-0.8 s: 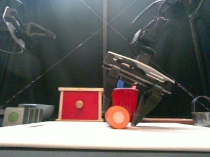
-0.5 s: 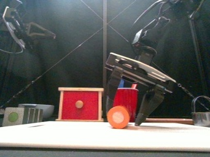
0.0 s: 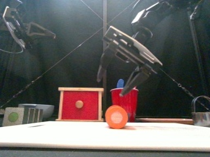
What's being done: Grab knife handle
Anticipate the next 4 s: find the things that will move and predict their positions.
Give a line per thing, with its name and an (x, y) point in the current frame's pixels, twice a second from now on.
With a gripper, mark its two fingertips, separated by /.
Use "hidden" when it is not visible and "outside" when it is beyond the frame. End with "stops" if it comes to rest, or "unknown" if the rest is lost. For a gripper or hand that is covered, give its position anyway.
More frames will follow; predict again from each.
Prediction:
orange toy carrot: (116, 117) (120, 117) (123, 117) (128, 117) (131, 117) (124, 117) (131, 117) (129, 117) (127, 117)
right gripper: (98, 81)/(121, 96) (134, 60)/(143, 74) (137, 44)/(143, 51) (140, 31)/(144, 33) (137, 53)/(140, 54) (134, 58)/(137, 64) (134, 74)/(137, 80) (132, 79)/(138, 87) (131, 82)/(139, 92)

